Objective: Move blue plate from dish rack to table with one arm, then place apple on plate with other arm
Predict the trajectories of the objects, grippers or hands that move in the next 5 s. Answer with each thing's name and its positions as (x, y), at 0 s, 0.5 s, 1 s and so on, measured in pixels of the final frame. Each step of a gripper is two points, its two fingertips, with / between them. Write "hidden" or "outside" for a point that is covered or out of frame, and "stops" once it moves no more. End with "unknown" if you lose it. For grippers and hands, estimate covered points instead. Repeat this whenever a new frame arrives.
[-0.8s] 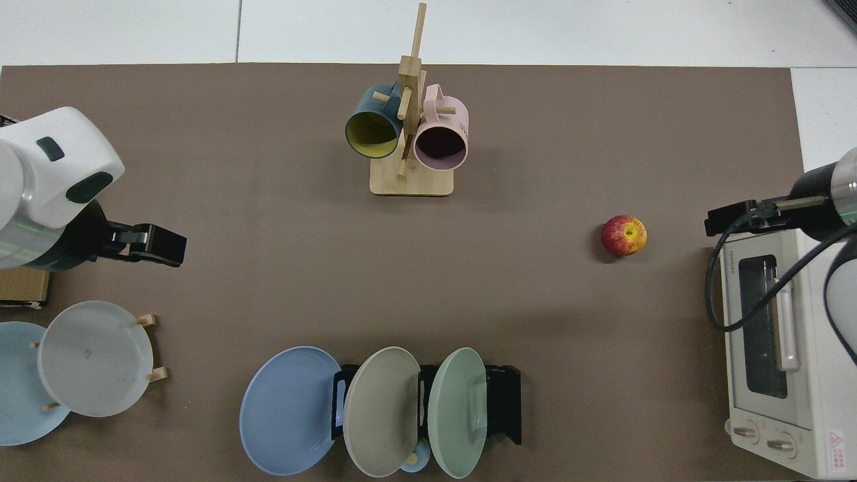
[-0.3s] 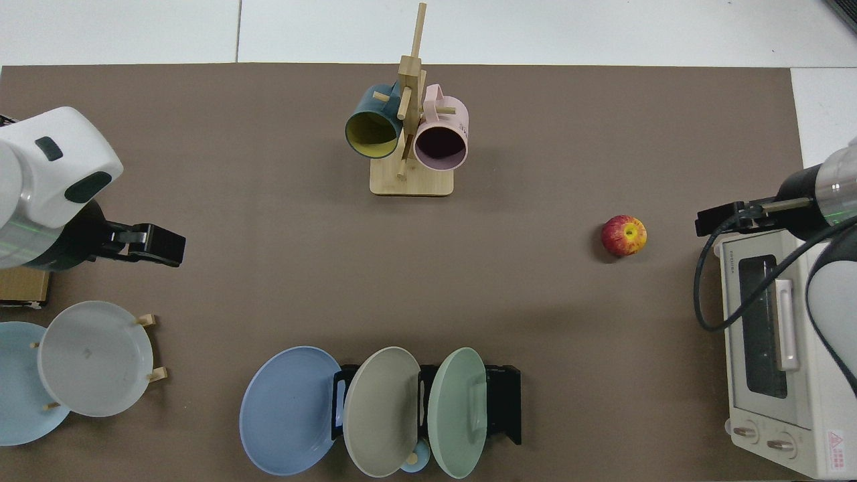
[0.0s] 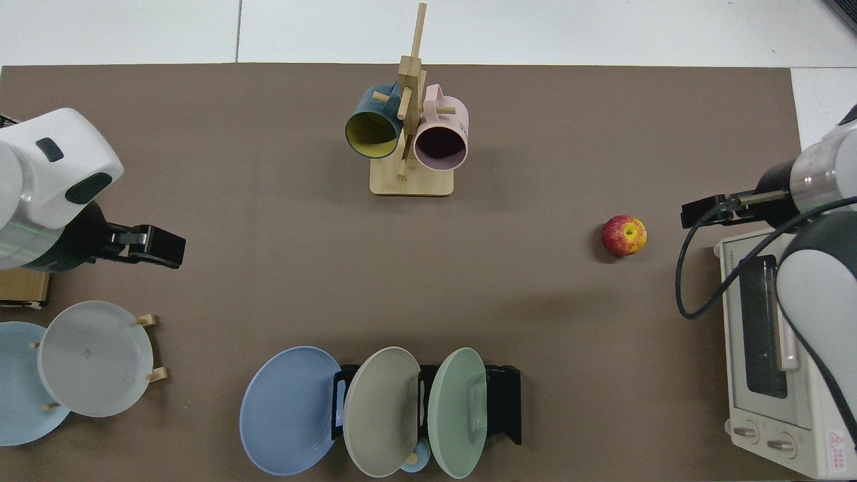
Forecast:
blue plate: (291, 410) (291, 410) (291, 410) (291, 410) (293, 412) (271, 414) (251, 347) (325, 281) (389, 263) (404, 265) (411, 268)
red apple: (624, 236) (624, 236) (624, 236) (624, 236) (624, 236) (624, 236) (625, 234) (655, 232) (672, 232) (669, 235) (641, 239)
robot's left gripper: (173, 259)/(94, 255) (195, 304)/(121, 303) (241, 373)/(182, 370) (270, 393)/(216, 386) (258, 403)/(249, 401) (231, 413)/(225, 413) (195, 347)/(188, 347) (280, 280)/(275, 281) (350, 266)/(346, 267) (373, 262)/(359, 264) (366, 254)/(328, 256)
robot's right gripper: (751, 215)/(686, 221) (701, 207)/(644, 213) (664, 222)/(614, 228) (649, 225)/(602, 230) (642, 228)/(597, 233) (635, 232)/(599, 236) (634, 230)/(598, 232) (668, 223)/(626, 226) (690, 223)/(644, 226) (688, 225)/(643, 228) (660, 234)/(616, 234)

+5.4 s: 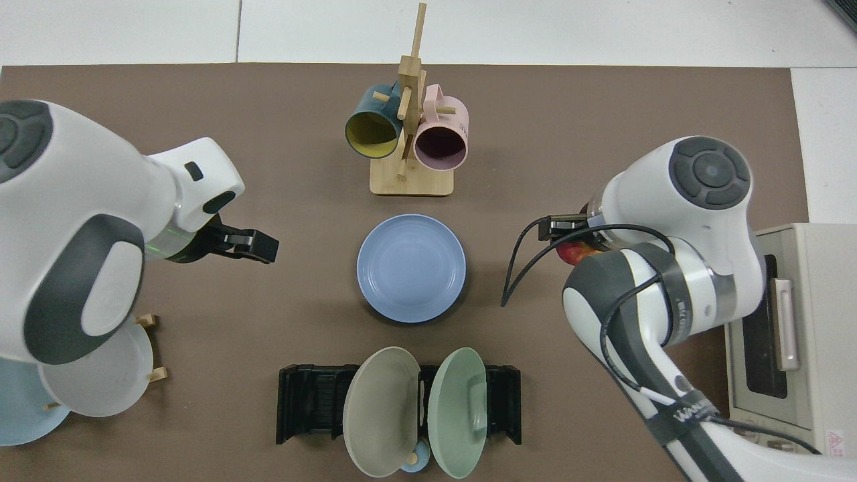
red apple: (578, 245) (509, 259) (448, 270) (415, 271) (408, 270) hidden (407, 266) stops
robot's left gripper: (266, 255)/(204, 247) (177, 254)/(100, 244) (159, 249)/(80, 241) stops
robot's right gripper: (595, 241)/(553, 238) (524, 256)/(483, 250) (466, 269)/(428, 259) (430, 275)/(394, 263) (430, 271)/(395, 259) (430, 266)/(385, 251) (487, 229)/(434, 216) (587, 199)/(532, 197) (683, 191)/(624, 192) (754, 198)/(690, 201) (759, 202)/(695, 205)

